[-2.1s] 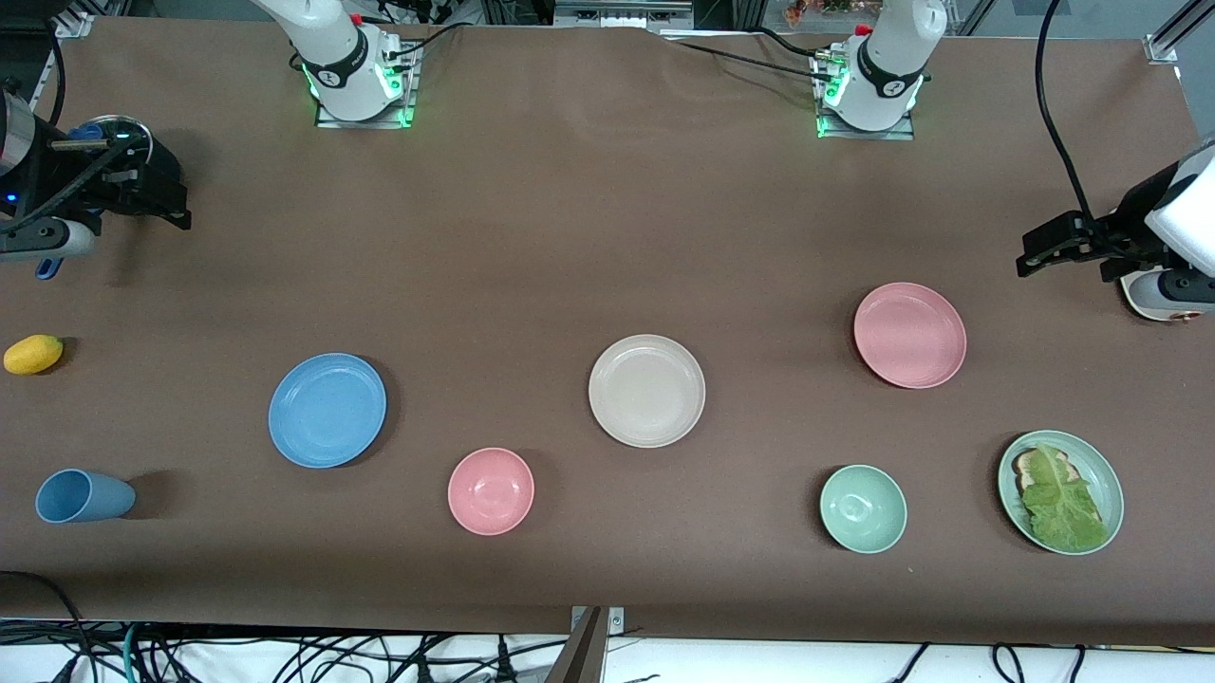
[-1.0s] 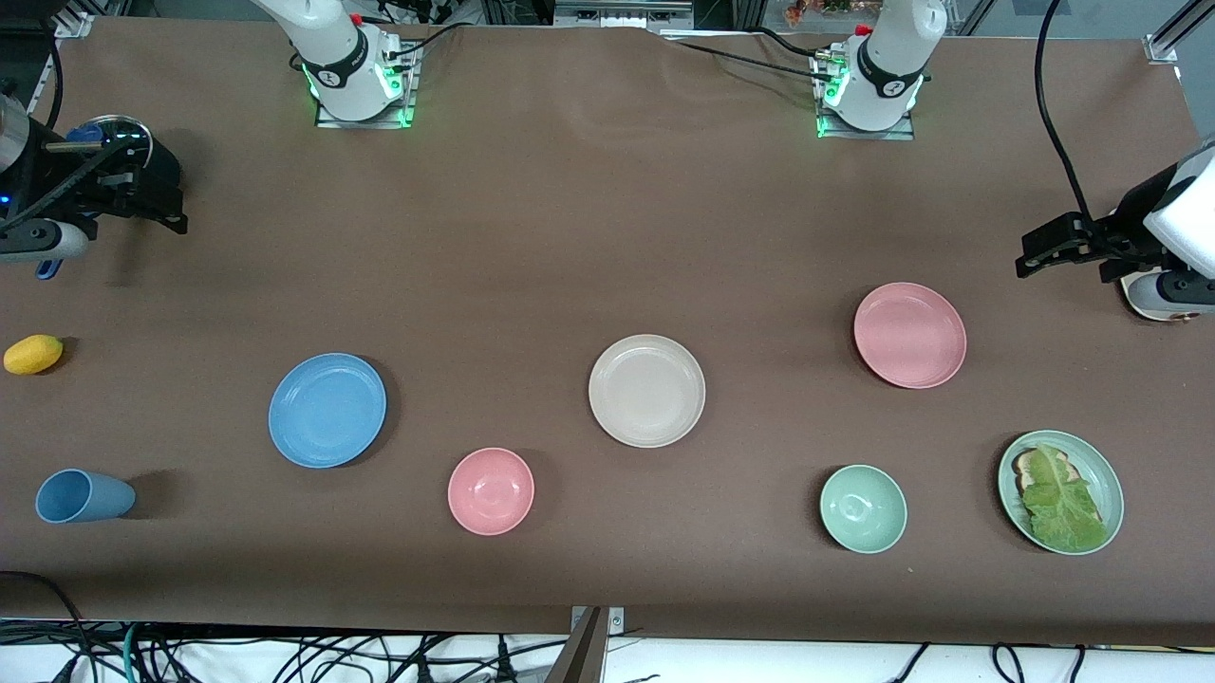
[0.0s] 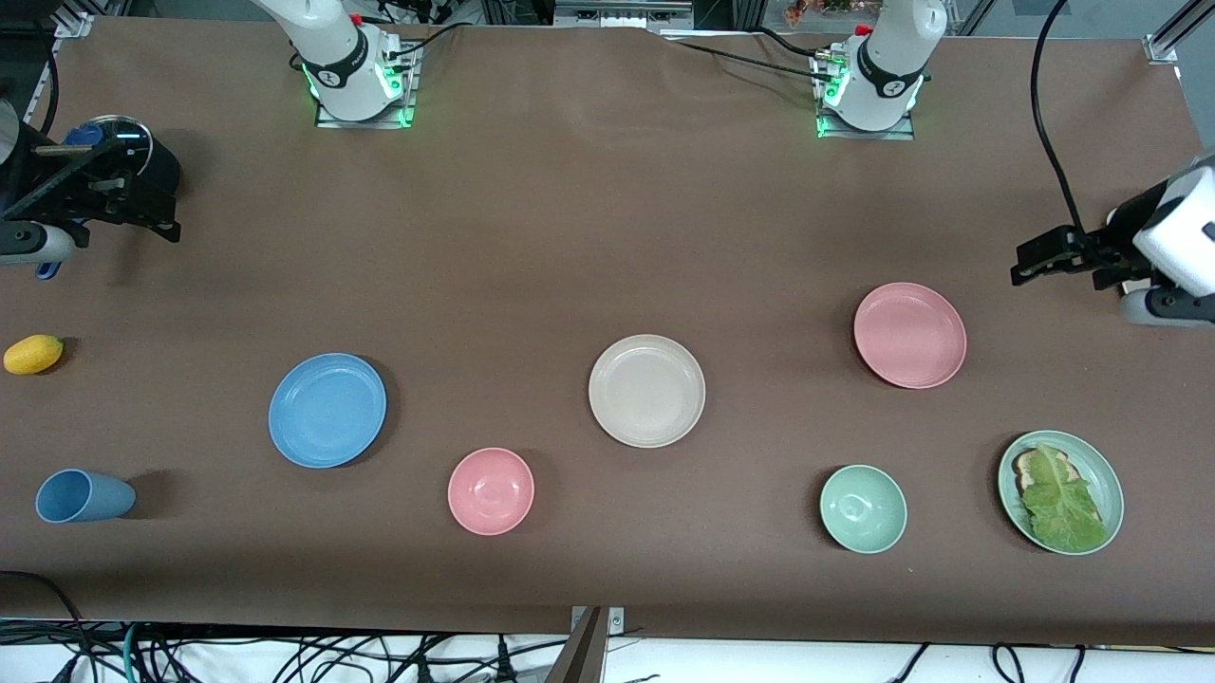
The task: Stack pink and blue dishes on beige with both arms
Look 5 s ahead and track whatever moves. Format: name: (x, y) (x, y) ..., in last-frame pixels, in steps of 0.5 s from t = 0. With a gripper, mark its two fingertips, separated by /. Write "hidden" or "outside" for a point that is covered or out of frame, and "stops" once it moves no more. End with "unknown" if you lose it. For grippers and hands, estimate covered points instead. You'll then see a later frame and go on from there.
robot's left gripper: (1015, 276)/(1091, 280) (993, 321)/(1062, 323) (959, 346)/(1024, 348) (947, 349)/(1006, 352) (960, 343)/(1010, 350) (965, 334)/(1004, 346) (952, 327)/(987, 341) (952, 321)/(985, 334) (941, 326)/(968, 336) (949, 330)/(955, 332) (952, 333)/(953, 333)
robot's right gripper: (90, 240)/(173, 235) (89, 241)/(172, 236) (85, 240)/(168, 236) (83, 241)/(166, 237) (72, 247)/(156, 245) (74, 258)/(157, 255) (90, 278)/(170, 275) (116, 299)/(191, 297) (151, 321)/(222, 318) (167, 351)/(234, 346) (221, 396)/(279, 391)

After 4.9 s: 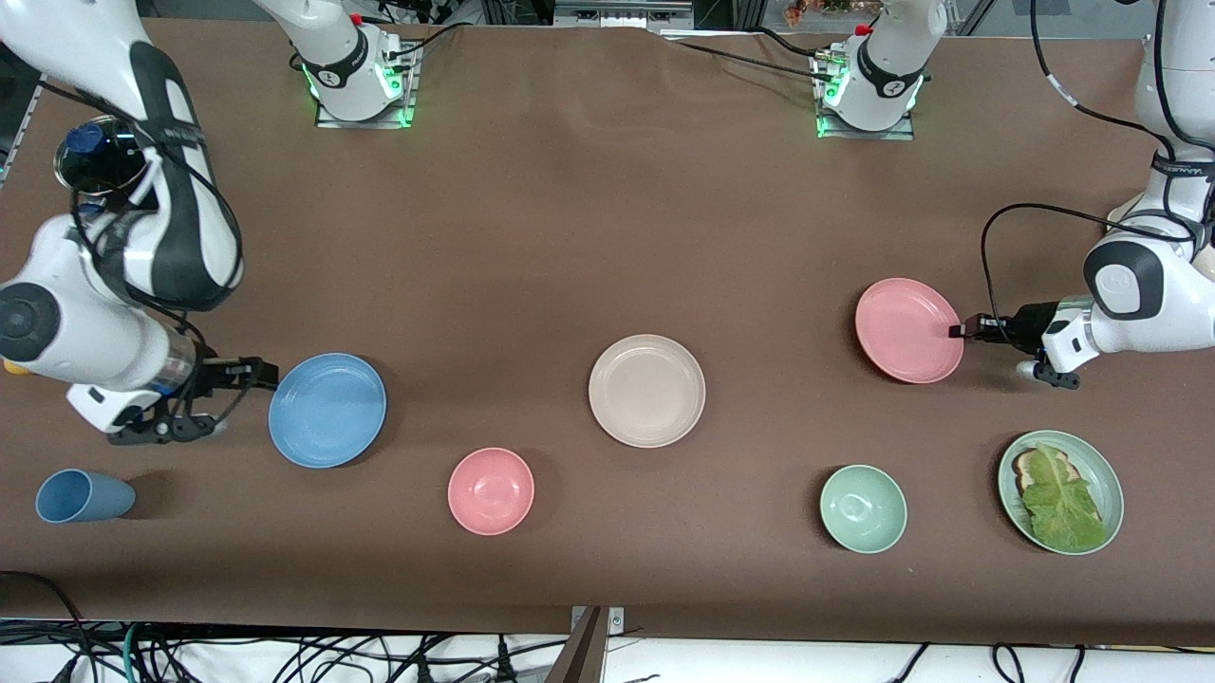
pink plate: (909, 330) (884, 343) (801, 363) (722, 380) (676, 389) (655, 394) stops
blue plate: (326, 410) (326, 410) (326, 410) (330, 410) (335, 408) (339, 399) (368, 383) (425, 367) (481, 351) (568, 344) (635, 373)
robot's left gripper: (952, 332)/(954, 333) (930, 341)/(931, 342) (853, 357)/(855, 357) (765, 367)/(767, 366) (724, 372)/(727, 372) (700, 375)/(702, 375) (695, 377)/(701, 376) (691, 386)/(727, 378) (774, 373)/(830, 370) (880, 385)/(935, 396) (965, 370)/(1022, 387)
robot's right gripper: (211, 390)/(270, 385) (238, 398)/(293, 393) (239, 406)/(290, 402) (265, 410)/(297, 408) (281, 412)/(286, 411) (280, 409)/(283, 409) (271, 385)/(273, 384) (317, 376)/(320, 376) (413, 352)/(415, 352) (509, 338)/(512, 338) (578, 361)/(580, 361)

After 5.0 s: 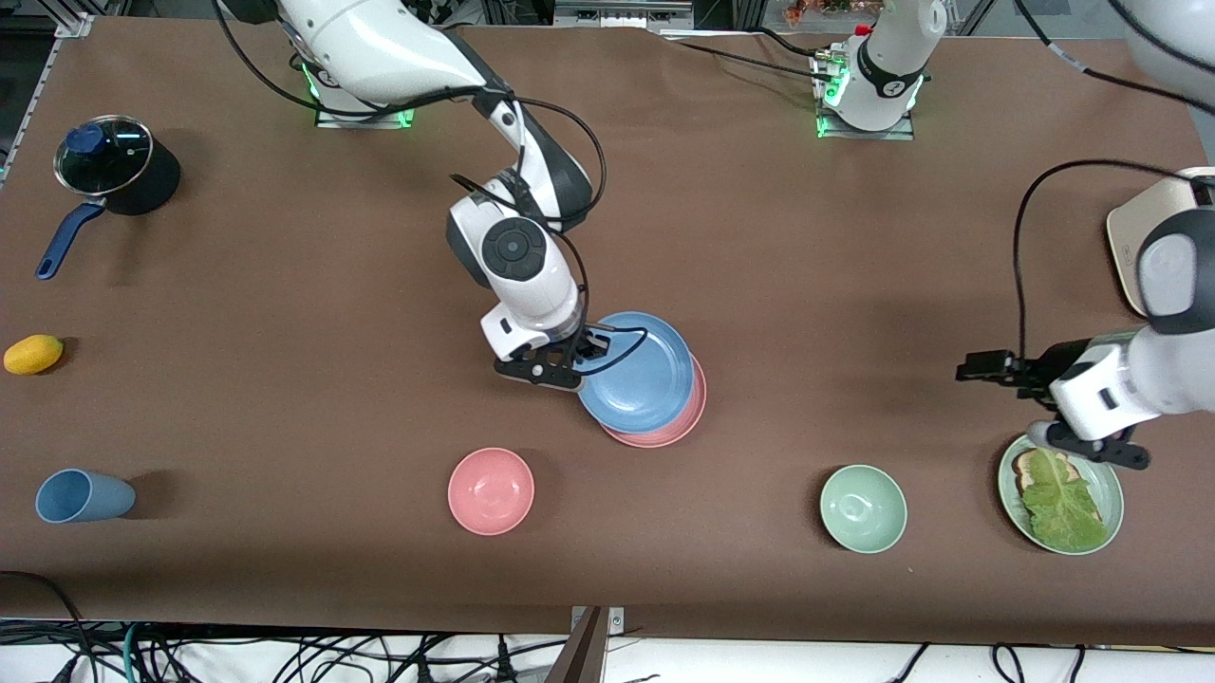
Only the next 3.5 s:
robot's left gripper: (961, 372)/(1018, 389) (1027, 327)/(1095, 347) (1030, 281)/(1101, 303) (1047, 259)/(1127, 282) (1063, 212)/(1146, 234) (1040, 185)/(1120, 208) (1042, 193)/(1124, 201) (1047, 195)/(1128, 202)
robot's right gripper: (575, 359)/(578, 360) (590, 377)/(592, 377) (583, 379)/(592, 381) (548, 386)/(590, 394) (371, 384)/(432, 390) (258, 310)/(326, 310) (171, 223)/(245, 219) (158, 214)/(233, 210)

